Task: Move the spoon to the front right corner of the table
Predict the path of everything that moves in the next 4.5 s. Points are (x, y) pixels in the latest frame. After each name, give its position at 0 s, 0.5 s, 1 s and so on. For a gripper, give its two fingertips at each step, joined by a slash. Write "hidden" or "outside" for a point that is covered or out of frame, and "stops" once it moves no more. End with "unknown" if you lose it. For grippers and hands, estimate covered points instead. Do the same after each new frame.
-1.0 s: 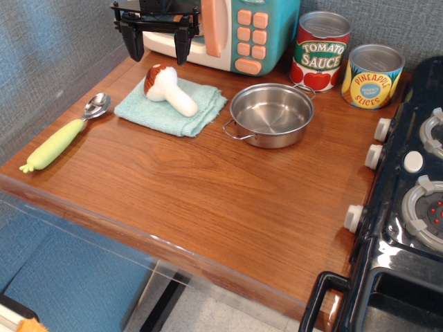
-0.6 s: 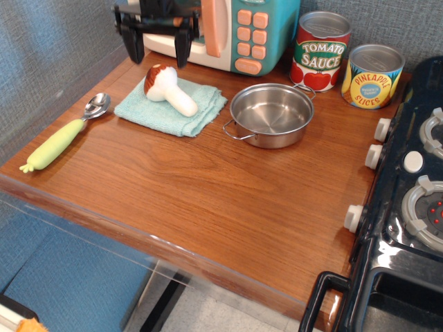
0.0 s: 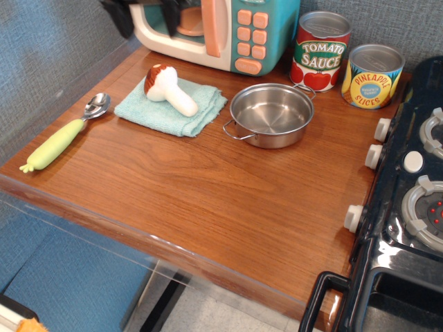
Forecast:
spoon with green handle: (65, 135) (65, 135) (65, 135) (68, 131) (72, 125) (98, 130) (205, 183) (289, 210) (302, 207) (305, 211)
black robot gripper: (127, 37)/(172, 36) (76, 74)/(118, 76) (42, 123)/(84, 133) (34, 141)/(71, 153) (43, 137)/(74, 148) (71, 145)/(98, 155) (180, 200)/(209, 212) (263, 231)/(292, 245) (271, 229)/(306, 245) (240, 209)/(298, 231)

